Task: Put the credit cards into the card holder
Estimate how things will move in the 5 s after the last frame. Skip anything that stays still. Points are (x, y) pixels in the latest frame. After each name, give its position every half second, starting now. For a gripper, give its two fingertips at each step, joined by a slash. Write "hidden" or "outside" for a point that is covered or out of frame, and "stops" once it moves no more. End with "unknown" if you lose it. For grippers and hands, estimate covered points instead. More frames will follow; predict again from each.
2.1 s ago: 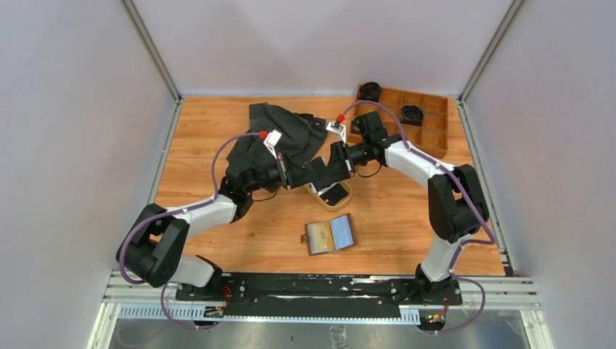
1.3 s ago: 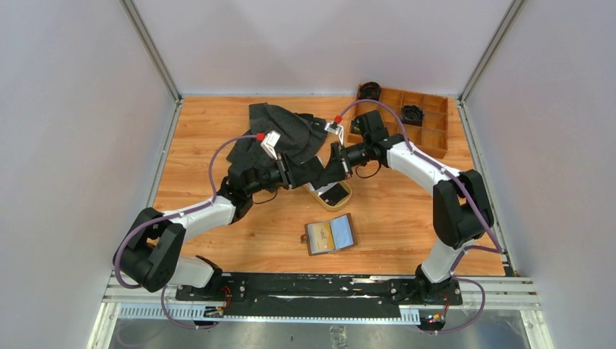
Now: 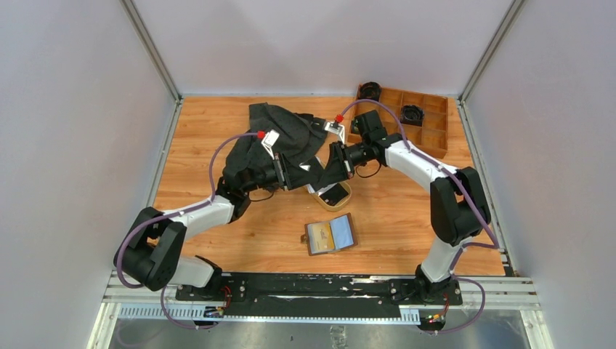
black credit card: (312, 170) (314, 174) (317, 177) (317, 177) (317, 177) (319, 175) (322, 174) (323, 176) (324, 178) stops
robot's left gripper: (315, 177)/(317, 178) (316, 178)/(316, 178) (316, 181)/(316, 181) (316, 180)/(316, 180) (316, 180)/(316, 180) (322, 174)/(322, 174) (324, 175)/(324, 175) (324, 168)/(327, 169) stops
robot's right gripper: (318, 185)/(318, 185) (326, 180)/(324, 176) (327, 183)/(326, 179) (324, 186)/(324, 183) (324, 184)/(324, 184) (327, 180)/(327, 180) (329, 181)/(329, 181) (330, 183)/(330, 183) stops

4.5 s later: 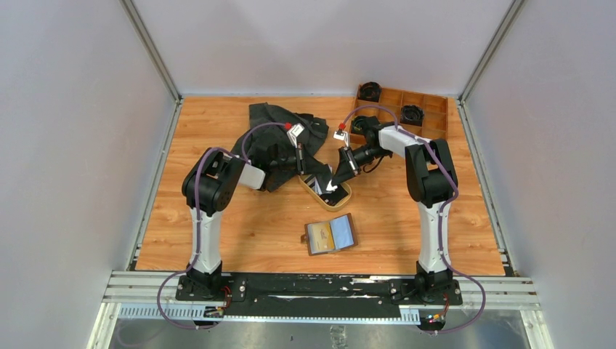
black credit card: (325, 179) (325, 180) (324, 179) (322, 179) (322, 178) (324, 176) (327, 173) (330, 176) (334, 183) (339, 191) (339, 197)
robot's left gripper: (327, 169)/(327, 169) (326, 169)/(326, 169) (326, 167)/(326, 167) (325, 167)/(325, 167) (324, 166)/(325, 166) (321, 165)/(326, 165) (312, 140)/(320, 142) (288, 130)/(302, 135) (264, 143)/(280, 151) (268, 178)/(278, 187) (287, 202)/(295, 212)
robot's right gripper: (332, 184)/(333, 184) (333, 184)/(334, 184) (333, 183)/(333, 183) (331, 182)/(331, 182) (329, 181)/(329, 181) (332, 181)/(332, 181) (336, 179)/(336, 179) (339, 182)/(339, 182) (345, 188)/(345, 188) (349, 197)/(349, 197) (348, 202)/(348, 202)

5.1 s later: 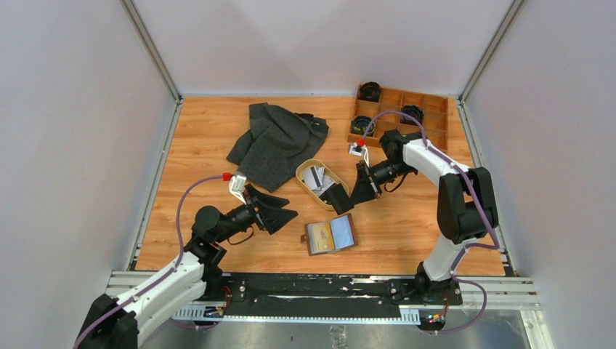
black credit card: (339, 199) (335, 203) (333, 208) (332, 213) (330, 219) (319, 228) (319, 233) stops
robot's left gripper: (289, 201)/(297, 211) (303, 204)/(310, 210) (319, 207)/(322, 210) (327, 206)/(327, 206) (323, 214)/(323, 214) (311, 222)/(311, 222) (309, 227)/(309, 227) (312, 233)/(312, 233) (316, 238)/(316, 238) (315, 231)/(315, 231) (312, 228)/(312, 228)
robot's right gripper: (349, 203)/(349, 203) (345, 208)/(345, 208) (343, 212)/(343, 212) (342, 214)/(342, 214) (347, 219)/(344, 210) (365, 203)/(366, 183) (362, 203)/(370, 179) (356, 222)/(359, 202) (357, 225)/(361, 204) (355, 229)/(360, 210) (348, 230)/(353, 216)

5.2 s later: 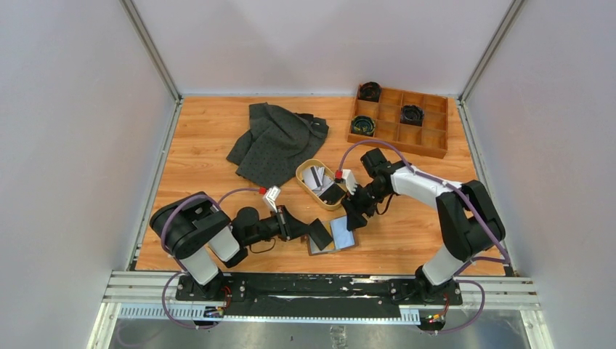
black credit card: (320, 234) (320, 234) (321, 235) (322, 234) (324, 235) (325, 236) (327, 237) (331, 237) (334, 238) stops
robot's left gripper: (313, 227)/(313, 227) (314, 227)/(314, 227) (314, 229)/(314, 229) (316, 228)/(316, 228) (316, 228)/(316, 228) (319, 229)/(319, 229) (321, 230)/(321, 230) (325, 231)/(325, 231) (327, 231)/(327, 231) stops

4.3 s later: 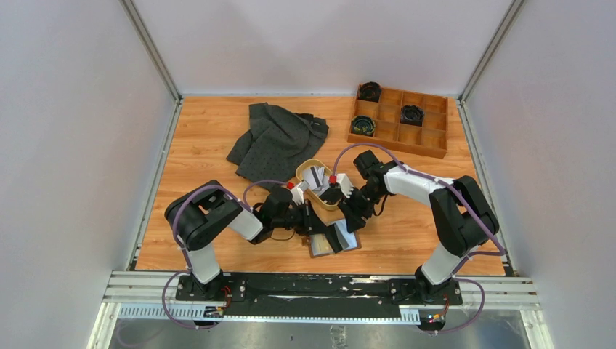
robot's left gripper: (329, 231)/(329, 231) (330, 230)/(330, 230) (330, 229)/(331, 229) (330, 229)/(333, 228) (330, 228)/(334, 227) (330, 228)/(334, 227) (330, 228)/(334, 227) (330, 227)/(334, 226) (327, 225)/(331, 224) (319, 226)/(324, 225) (305, 215)/(313, 219)
robot's right gripper: (348, 231)/(352, 221) (347, 232)/(352, 221) (348, 231)/(354, 215) (354, 224)/(360, 203) (341, 237)/(338, 222) (325, 248)/(324, 246) (326, 240)/(326, 240) (328, 237)/(328, 236) (333, 231)/(333, 230) (339, 229)/(338, 224) (360, 217)/(360, 199)

